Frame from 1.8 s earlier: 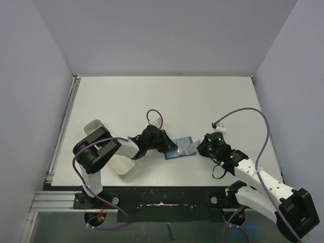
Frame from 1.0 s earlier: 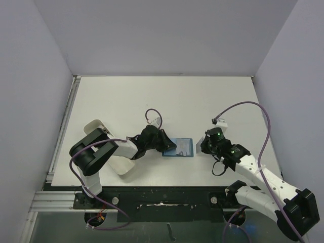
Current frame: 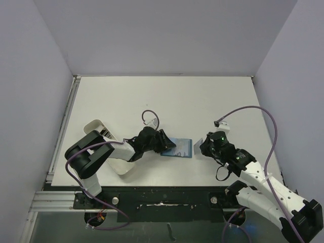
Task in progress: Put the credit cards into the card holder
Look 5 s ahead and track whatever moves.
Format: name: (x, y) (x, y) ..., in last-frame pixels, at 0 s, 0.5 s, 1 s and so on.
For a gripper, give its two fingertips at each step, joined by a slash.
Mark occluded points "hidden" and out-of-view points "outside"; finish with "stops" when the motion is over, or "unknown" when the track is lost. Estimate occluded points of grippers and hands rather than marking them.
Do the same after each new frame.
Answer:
blue card holder: (177, 147) (176, 147) (175, 148) (175, 150) (176, 152) (175, 153) (173, 154) stops
silver credit card: (181, 147) (181, 148) (180, 149) (181, 150) (181, 151) (180, 152) (178, 152) (175, 153) stops
silver credit card: (199, 147) (196, 148) (195, 150) (195, 150) (195, 150) (193, 151) (191, 152) (189, 154) stops
robot's left gripper: (172, 147)/(175, 145) (172, 146)/(176, 145) (173, 146)/(177, 145) (175, 147)/(177, 147) (176, 151)/(178, 150) (176, 149)/(178, 148) (174, 150)/(177, 149) (168, 152)/(172, 152) (169, 153)/(172, 152) (169, 155)/(171, 154) (171, 152)/(172, 151)
robot's right gripper: (201, 147)/(201, 147) (196, 144)/(196, 144) (199, 152)/(199, 152) (199, 152)/(199, 152) (199, 151)/(199, 151) (197, 152)/(197, 152) (196, 153)/(196, 153) (193, 155)/(193, 155) stops

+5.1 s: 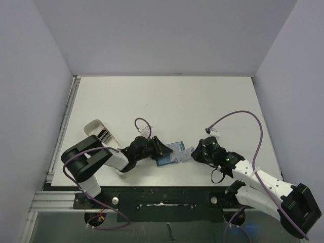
silver credit card: (187, 154) (188, 154) (189, 155) (196, 148) (193, 147) (192, 147) (191, 149) (192, 148) (193, 146) (195, 144) (193, 145)
robot's left gripper: (171, 152)/(172, 151) (170, 153)/(170, 153) (169, 151)/(169, 151) (171, 149)/(171, 149) (171, 149)/(171, 149) (171, 149)/(172, 148) (168, 146)/(172, 145) (167, 145)/(171, 144) (170, 146)/(175, 145) stops
robot's right gripper: (192, 155)/(192, 155) (192, 155)/(192, 155) (193, 156)/(193, 156) (199, 146)/(199, 146) (195, 147)/(195, 147) (194, 148)/(194, 148) (194, 150)/(194, 150) (194, 149)/(194, 149) (193, 149)/(193, 149) (196, 143)/(196, 143) (194, 145)/(194, 145)

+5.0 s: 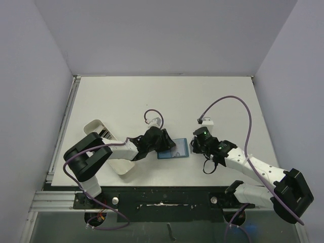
silver credit card: (193, 145) (191, 145) (191, 145) (191, 146) (192, 146) (191, 146) (191, 146) (192, 147) (186, 150) (179, 155) (177, 153)
robot's left gripper: (170, 146)/(175, 145) (169, 145)/(174, 144) (173, 146)/(178, 144) (177, 146)/(181, 145) (172, 144)/(177, 143) (171, 146)/(175, 145) (174, 146)/(178, 144) (174, 145)/(179, 144) (174, 142)/(177, 144) (173, 153)/(174, 157) (173, 156)/(173, 156)
robot's right gripper: (194, 145)/(194, 145) (192, 146)/(192, 146) (191, 146)/(191, 146) (190, 146)/(190, 146) (193, 147)/(193, 147) (191, 147)/(191, 147) (190, 146)/(190, 146) (196, 146)/(196, 146) (192, 147)/(192, 147) (183, 156)/(183, 156) (183, 154)/(186, 152)

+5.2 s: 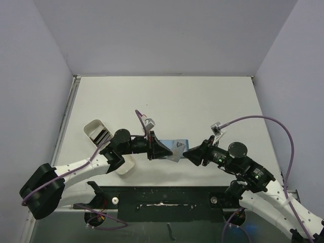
silver credit card: (177, 151) (176, 146) (176, 142) (174, 141) (183, 145) (181, 147) (179, 147) stops
robot's left gripper: (173, 153)/(173, 153) (173, 146)/(173, 146) (172, 144)/(172, 144) (171, 142)/(171, 143) (162, 141)/(164, 142) (160, 145)/(161, 145) (161, 150)/(161, 150) stops
robot's right gripper: (183, 153)/(187, 151) (179, 144)/(182, 144) (180, 142)/(183, 142) (179, 141)/(179, 141) (186, 143)/(186, 143) (186, 146)/(186, 146) (182, 145)/(182, 145) stops

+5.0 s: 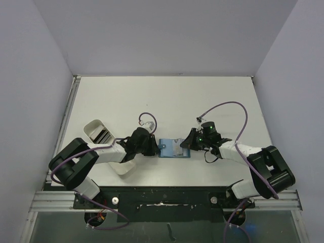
silver credit card: (178, 147) (177, 147) (179, 148) (177, 148) (175, 148) (175, 148) (174, 148) (173, 148) stops
robot's left gripper: (160, 152)/(160, 152) (160, 152)/(161, 152) (161, 152)/(161, 152) (161, 152)/(161, 152) (161, 152)/(162, 152) (161, 152)/(162, 152) (160, 148)/(162, 148) (162, 149)/(163, 149) (162, 149)/(164, 149) (165, 141)/(171, 142) (164, 143)/(171, 146)
robot's right gripper: (180, 145)/(180, 145) (180, 146)/(180, 146) (182, 147)/(182, 147) (181, 148)/(181, 148) (179, 146)/(179, 146) (180, 145)/(184, 146) (176, 143)/(181, 144) (172, 144)/(177, 145) (172, 145)/(176, 146) (182, 144)/(189, 146) (185, 149)/(196, 152)

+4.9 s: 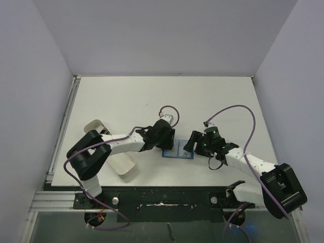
robot's left gripper: (165, 143)/(172, 145) (160, 144)/(166, 146) (161, 147)/(161, 147) (160, 148)/(160, 148) (160, 148)/(160, 148) (164, 149)/(164, 149) (170, 147)/(171, 147) (171, 148)/(171, 148) (168, 149)/(169, 148) (167, 144)/(169, 144) (173, 138)/(173, 138)
robot's right gripper: (185, 148)/(195, 151) (185, 148)/(195, 151) (184, 146)/(193, 150) (182, 146)/(191, 150) (182, 144)/(190, 148) (180, 142)/(186, 146) (177, 145)/(183, 149) (176, 148)/(181, 150) (177, 149)/(179, 149) stops

